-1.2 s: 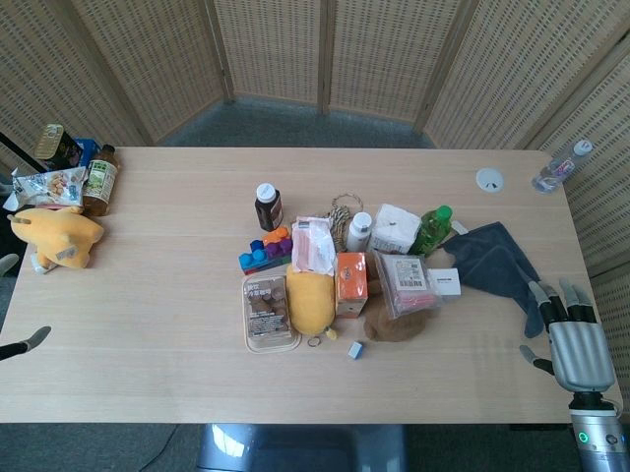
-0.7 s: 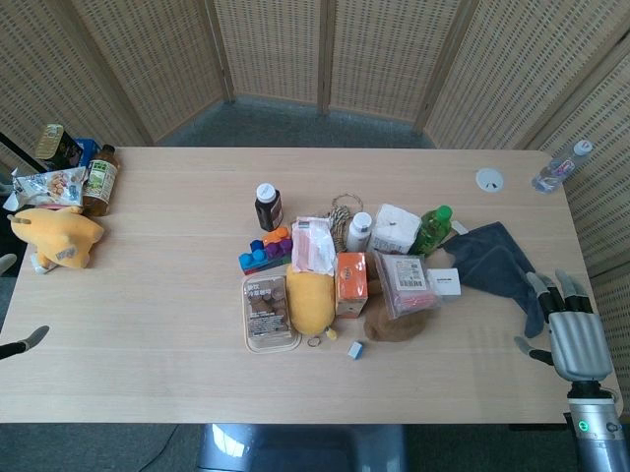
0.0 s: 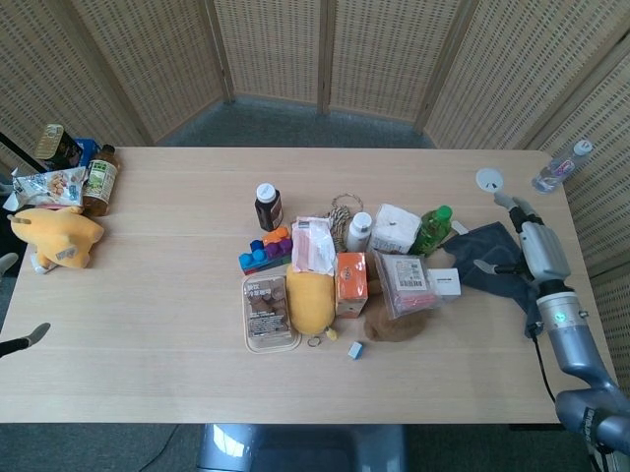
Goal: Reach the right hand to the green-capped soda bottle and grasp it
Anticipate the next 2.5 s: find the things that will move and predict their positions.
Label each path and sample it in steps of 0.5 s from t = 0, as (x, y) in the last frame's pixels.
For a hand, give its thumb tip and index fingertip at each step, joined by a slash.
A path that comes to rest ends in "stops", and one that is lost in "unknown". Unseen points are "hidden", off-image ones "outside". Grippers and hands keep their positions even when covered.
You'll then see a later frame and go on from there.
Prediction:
right robot hand: (475, 262)/(495, 200) (450, 244)/(471, 191) (432, 237)/(454, 190) (416, 240)/(437, 198) (415, 236)/(429, 216) (419, 225)/(433, 208)

